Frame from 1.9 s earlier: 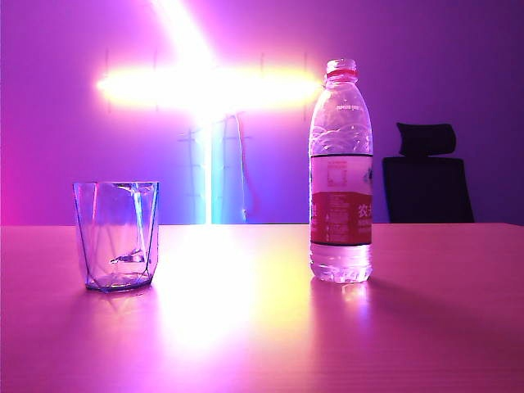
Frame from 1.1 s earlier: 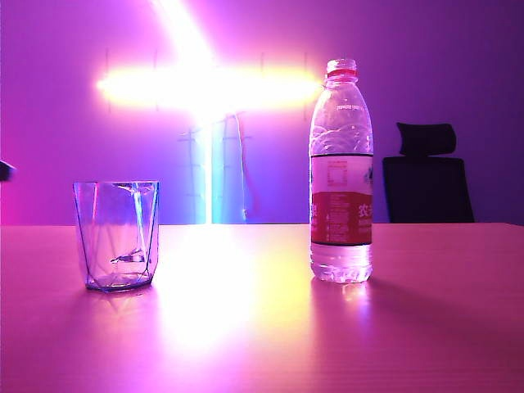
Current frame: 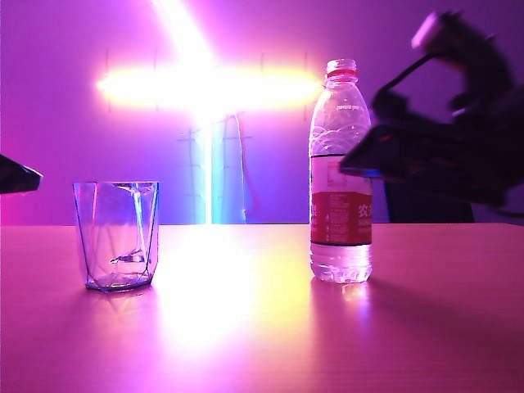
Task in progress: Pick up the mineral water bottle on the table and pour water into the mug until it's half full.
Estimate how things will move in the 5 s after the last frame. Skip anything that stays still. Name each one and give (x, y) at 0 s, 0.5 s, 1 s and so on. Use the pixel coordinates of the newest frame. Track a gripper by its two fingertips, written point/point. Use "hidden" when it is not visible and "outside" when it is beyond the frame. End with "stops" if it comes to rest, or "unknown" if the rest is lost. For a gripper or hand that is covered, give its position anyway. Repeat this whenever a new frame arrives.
clear water bottle with red label: (341, 174) (341, 174) (343, 174) (301, 124) (243, 131) (221, 151) (217, 164) (227, 160) (231, 157) (233, 153) (235, 153)
robot's left gripper: (29, 192)/(29, 192) (29, 192)/(29, 192) (28, 191)/(28, 191) outside outside stops
robot's right gripper: (343, 166)/(406, 183) (303, 179)/(359, 191) (309, 177)/(341, 183) (275, 131)/(305, 125) (220, 157)/(240, 138) (201, 193)/(213, 164) (212, 193)/(217, 161) (227, 188)/(226, 155) (232, 186)/(229, 153) (235, 180)/(230, 146) (238, 179)/(233, 146)

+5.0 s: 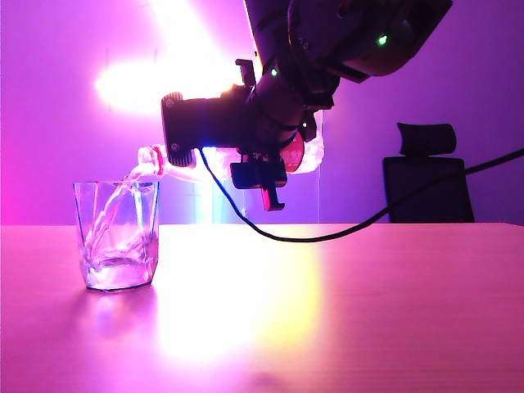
clear water bottle with red label: (235, 153) (235, 151) (235, 150) (235, 150) (220, 148) (225, 133) (248, 148) (317, 159) (318, 167) (316, 172) (317, 174)
robot's right gripper: (238, 179)/(233, 146) (238, 177)/(232, 144) (238, 176)/(232, 143) (237, 176)/(233, 143) (217, 176)/(223, 144) (207, 155)/(232, 134) (218, 152)/(253, 152) (290, 168)/(325, 177) (280, 169)/(323, 180) (267, 179)/(328, 193) (282, 185)/(346, 201)

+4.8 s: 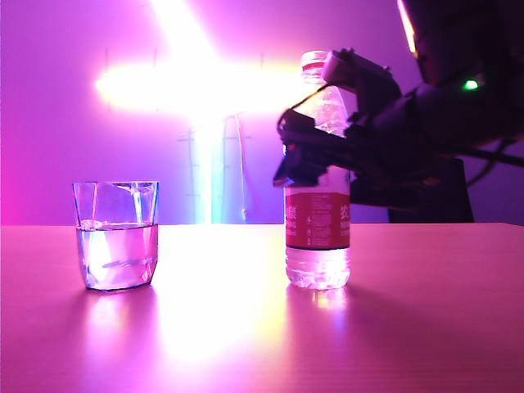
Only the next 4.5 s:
robot's right gripper: (274, 181)/(335, 196) (304, 176)/(370, 197) (358, 141)/(428, 170) (449, 37)/(450, 39) outside outside outside outside outside outside

